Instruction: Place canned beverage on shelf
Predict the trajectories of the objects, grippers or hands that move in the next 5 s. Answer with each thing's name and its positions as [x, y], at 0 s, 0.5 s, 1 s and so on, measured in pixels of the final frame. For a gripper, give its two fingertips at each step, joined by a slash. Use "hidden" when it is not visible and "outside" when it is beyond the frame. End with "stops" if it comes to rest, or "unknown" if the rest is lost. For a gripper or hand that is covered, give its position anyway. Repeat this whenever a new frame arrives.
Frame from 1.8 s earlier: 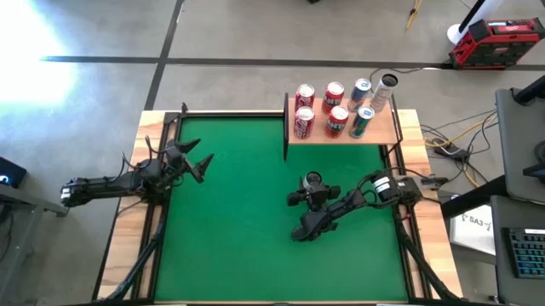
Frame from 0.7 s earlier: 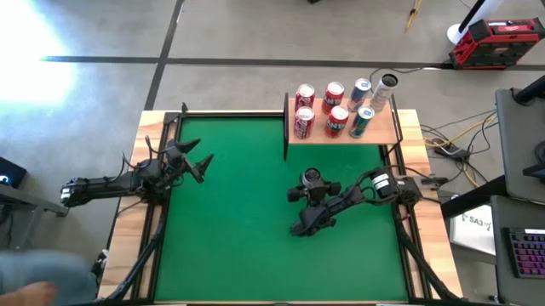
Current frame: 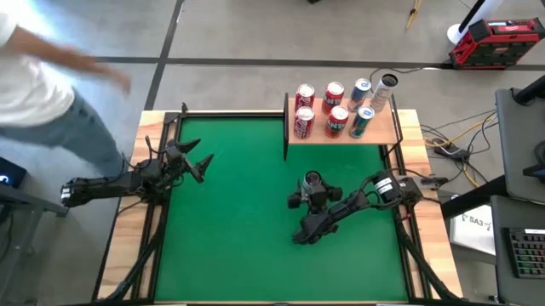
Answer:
tall silver can with black lid: [311, 186] [311, 186] [311, 185] [312, 185] [314, 184] [323, 180] [333, 174] [347, 164] [360, 154] [371, 143] [378, 133]
robot's right gripper: [298, 180]/[318, 177] [300, 179]/[321, 177] [304, 175]/[324, 174] [304, 175]/[325, 174] [308, 175]/[322, 175] [316, 172]/[330, 173] [328, 161]/[342, 161] [345, 150]/[359, 150] [354, 140]/[369, 138] [368, 128]/[382, 127] [375, 118]/[389, 119]

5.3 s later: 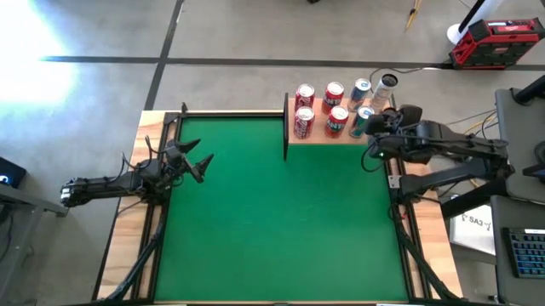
robot's right gripper: [380, 112]/[395, 114] [385, 105]/[400, 109] [383, 103]/[398, 108] [386, 103]/[400, 108] [386, 104]/[400, 109] [386, 103]/[400, 109] [384, 103]/[399, 108] [381, 102]/[401, 110] [379, 106]/[399, 115] [377, 113]/[397, 122] [359, 154]/[379, 161]

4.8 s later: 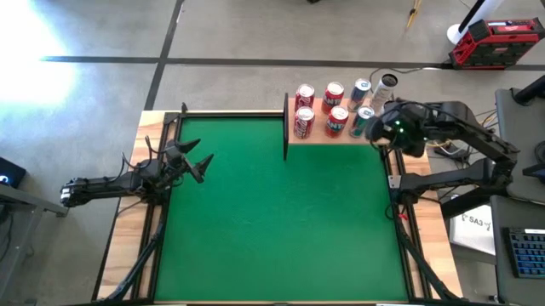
robot's right gripper: [367, 134]/[386, 142] [335, 169]/[351, 172] [317, 196]/[326, 188] [307, 195]/[307, 189] [306, 190]/[303, 184] [309, 187]/[307, 183] [309, 187]/[305, 178] [321, 185]/[318, 175] [336, 184]/[333, 174] [344, 179]/[342, 169] [351, 190]/[347, 179]

